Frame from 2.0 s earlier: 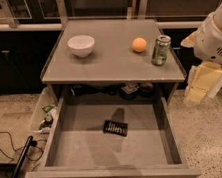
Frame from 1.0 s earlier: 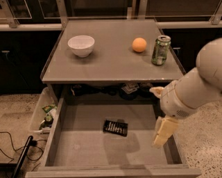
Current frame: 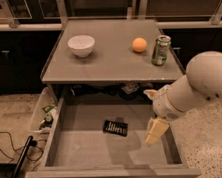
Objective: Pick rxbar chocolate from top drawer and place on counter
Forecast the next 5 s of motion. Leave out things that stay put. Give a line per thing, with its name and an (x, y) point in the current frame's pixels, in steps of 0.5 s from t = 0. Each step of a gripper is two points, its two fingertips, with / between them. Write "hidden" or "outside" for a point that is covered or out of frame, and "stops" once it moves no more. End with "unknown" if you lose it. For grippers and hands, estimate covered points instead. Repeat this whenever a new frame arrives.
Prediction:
robot gripper with tan fingers: (146, 145)/(144, 92) (135, 144)/(136, 98) (128, 145)/(131, 103) (122, 146)/(127, 106) (118, 147)/(123, 108) (114, 147)/(119, 109) (114, 147)/(119, 110) (111, 142)/(115, 115) (110, 138)/(112, 119) (109, 135)/(111, 121) (109, 133)/(111, 122)

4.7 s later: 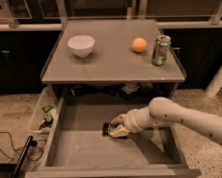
black rxbar chocolate bar: (115, 131) (115, 131) (116, 131) (120, 117) (124, 103) (127, 91) (128, 82) (127, 63) (125, 53) (124, 43) (122, 42)
robot gripper with tan fingers: (109, 133)/(111, 122) (109, 134)/(111, 122) (109, 135)/(110, 122) (113, 121)/(114, 109) (117, 108)/(118, 95) (119, 97)/(120, 82) (119, 89)/(120, 73) (118, 68)/(119, 52) (117, 58)/(118, 42) (116, 49)/(117, 32) (115, 46)/(116, 31)

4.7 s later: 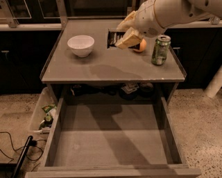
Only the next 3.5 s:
black rxbar chocolate bar: (123, 40) (122, 43) (120, 45) (119, 48) (118, 51) (118, 55) (118, 55) (119, 57)
robot gripper with tan fingers: (116, 45)/(117, 29) (114, 47)/(116, 33) (113, 48)/(115, 36) (112, 50)/(115, 40) (112, 53)/(114, 43) (111, 56)/(114, 47) (111, 57)/(114, 47) (111, 57)/(115, 46)

